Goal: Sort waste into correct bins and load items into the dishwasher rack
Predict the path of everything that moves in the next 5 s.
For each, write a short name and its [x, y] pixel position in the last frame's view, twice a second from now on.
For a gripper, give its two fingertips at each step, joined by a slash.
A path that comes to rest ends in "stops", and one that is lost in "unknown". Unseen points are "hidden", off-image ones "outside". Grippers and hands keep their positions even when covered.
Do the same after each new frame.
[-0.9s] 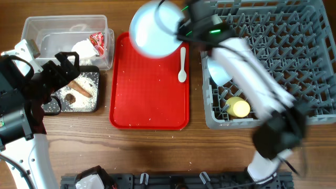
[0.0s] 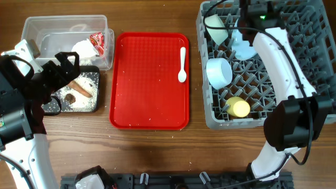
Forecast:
white plastic spoon: [182, 66] [182, 66] [182, 66] [182, 66] [182, 66] [182, 66] [182, 65] [183, 65] [186, 61] [236, 54] [253, 66]
robot's right gripper: [260, 17]/[269, 13] [196, 24]/[223, 10] [152, 53]/[175, 44] [151, 63]/[171, 55] [164, 65]/[179, 59] [172, 67]/[186, 62] [177, 68]/[183, 65] [179, 66]/[180, 65] [180, 53]/[180, 53] [241, 40]/[241, 41] [250, 57]/[264, 72]

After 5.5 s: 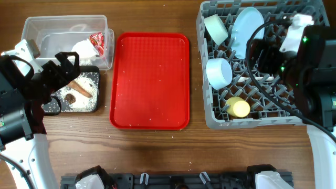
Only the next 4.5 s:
robot's left gripper: [54, 69]/[77, 55] [54, 69]/[77, 55] [54, 69]/[77, 55] [54, 69]/[77, 55] [54, 69]/[77, 55] [60, 82]/[91, 77] [75, 94]/[104, 93] [78, 97]/[106, 95] [84, 101]/[110, 99] [84, 101]/[110, 99]
robot's right gripper: [248, 43]/[280, 47] [244, 49]/[278, 48] [245, 64]/[279, 59] [230, 99]/[258, 92] stops

